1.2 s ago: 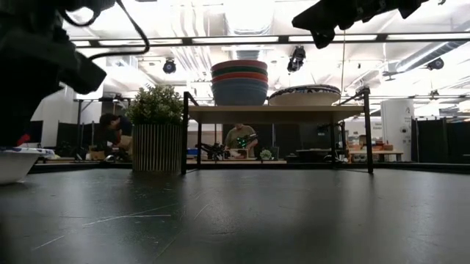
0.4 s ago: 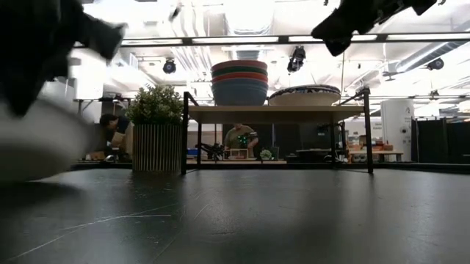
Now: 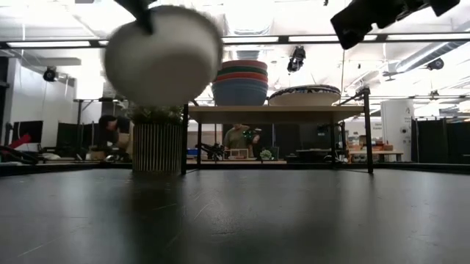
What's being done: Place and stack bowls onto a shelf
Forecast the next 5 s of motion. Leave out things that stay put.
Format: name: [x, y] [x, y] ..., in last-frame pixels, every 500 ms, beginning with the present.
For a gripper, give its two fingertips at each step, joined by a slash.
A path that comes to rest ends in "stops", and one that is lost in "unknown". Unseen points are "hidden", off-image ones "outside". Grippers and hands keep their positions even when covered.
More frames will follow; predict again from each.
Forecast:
white bowl with patterned rim: [163, 56] [250, 16] [284, 18] [288, 31] [291, 44] [298, 67] [304, 74] [306, 77] [306, 79] [305, 84] [304, 89]
left gripper: [151, 34]/[153, 29] outside [283, 8]/[287, 7] [290, 25]/[294, 23] [297, 41]/[300, 39] [298, 45]/[304, 21] [290, 30]/[293, 20] outside outside outside outside
right gripper: [331, 22]/[331, 18] [357, 7]/[357, 3] [363, 3]/[363, 0] [366, 3]/[365, 0] [368, 3]/[367, 0] [362, 9]/[361, 6] [346, 23]/[345, 19] [330, 34]/[329, 31] [318, 44]/[317, 41] [313, 56]/[312, 53] [309, 68]/[307, 65]

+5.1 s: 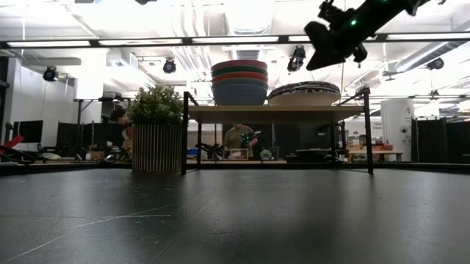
left gripper: outside [150, 36]/[151, 32] [126, 38]/[126, 34] [113, 47]/[113, 44] [117, 68]/[117, 65] [119, 78]/[119, 74] [119, 81]/[119, 77] stops
right gripper: [308, 70]/[306, 67] [323, 58]/[322, 55] [350, 50]/[350, 47] [366, 52]/[366, 48] [366, 67]/[366, 63] stops

